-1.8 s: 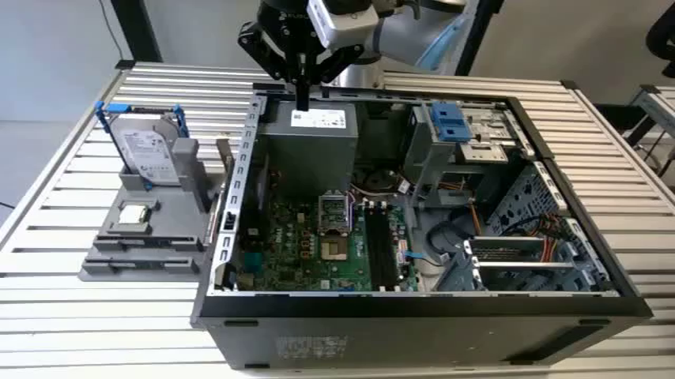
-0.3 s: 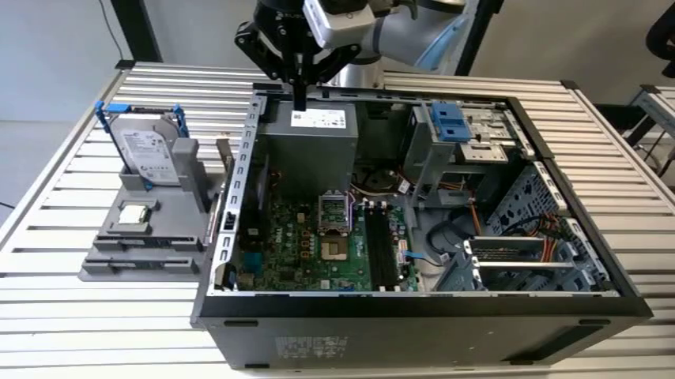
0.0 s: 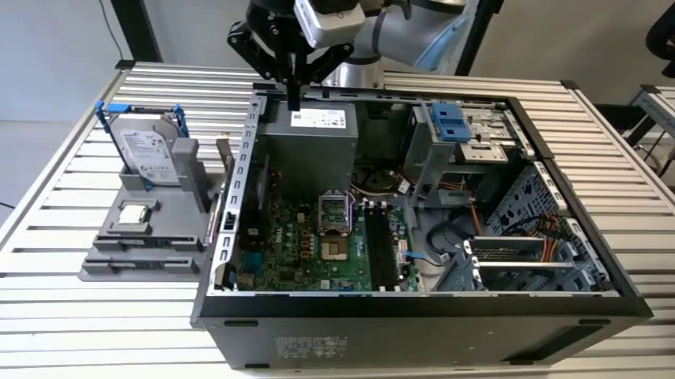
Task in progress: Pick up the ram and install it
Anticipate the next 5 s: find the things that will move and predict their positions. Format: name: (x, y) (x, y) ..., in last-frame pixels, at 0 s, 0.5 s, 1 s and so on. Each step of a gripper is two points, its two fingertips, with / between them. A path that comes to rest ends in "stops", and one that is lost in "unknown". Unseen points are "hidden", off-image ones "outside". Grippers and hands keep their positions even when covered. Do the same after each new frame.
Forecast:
gripper: (297, 106)/(297, 106) (287, 106)/(287, 106) (279, 105)/(279, 105) (269, 105)/(269, 105) (258, 105)/(258, 105) (251, 105)/(251, 105) (244, 104)/(244, 104) (236, 104)/(236, 104) (227, 104)/(227, 104) (212, 103)/(212, 103) (189, 102)/(189, 102)

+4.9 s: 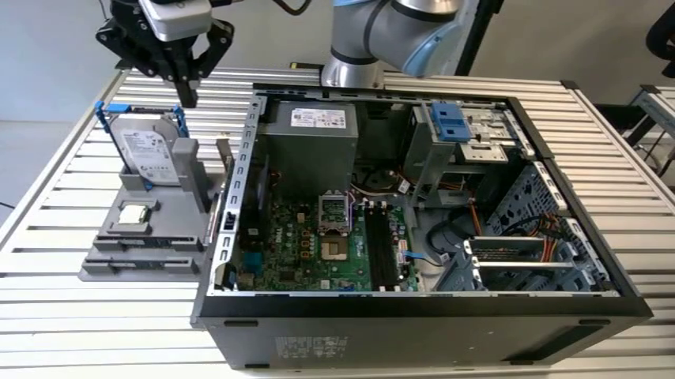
gripper: (191, 103)/(191, 103) (176, 102)/(176, 102) (163, 102)/(163, 102) (151, 101)/(151, 101) (138, 101)/(138, 101) (125, 101)/(125, 101) (114, 100)/(114, 100) (105, 100)/(105, 100) (104, 100)/(104, 100) (100, 106)/(100, 106) (94, 115)/(94, 115)

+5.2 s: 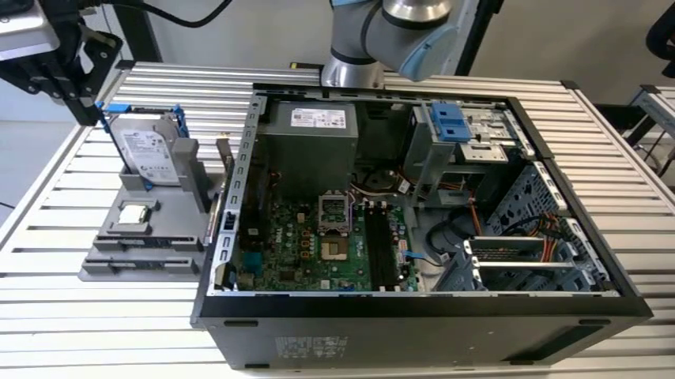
gripper: (92, 119)/(92, 119) (85, 129)/(85, 129) (79, 140)/(79, 140) (71, 152)/(71, 152) (68, 157)/(68, 157) stops

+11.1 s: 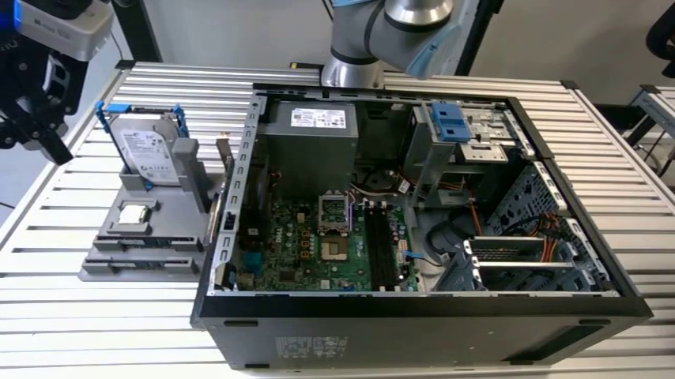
gripper: (60, 157)/(60, 157) (64, 155)/(64, 155) (71, 150)/(71, 150) stops

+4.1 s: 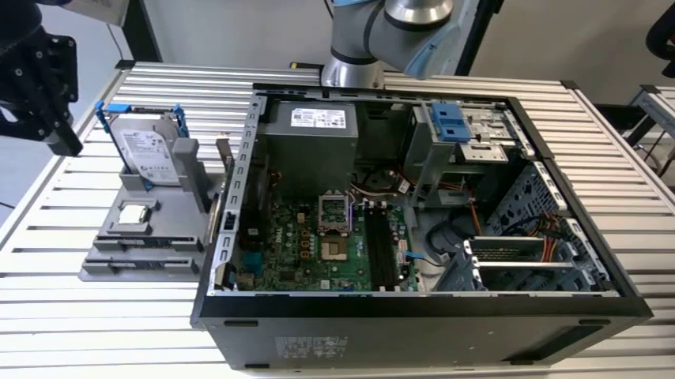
gripper: (70, 150)/(70, 150) (69, 151)/(69, 151) (68, 151)/(68, 151) (68, 151)/(68, 151) (68, 151)/(68, 151) (71, 134)/(59, 162) (74, 113)/(48, 175) (74, 113)/(48, 175) (76, 114)/(48, 176) (82, 120)/(49, 181) (87, 127)/(55, 188)

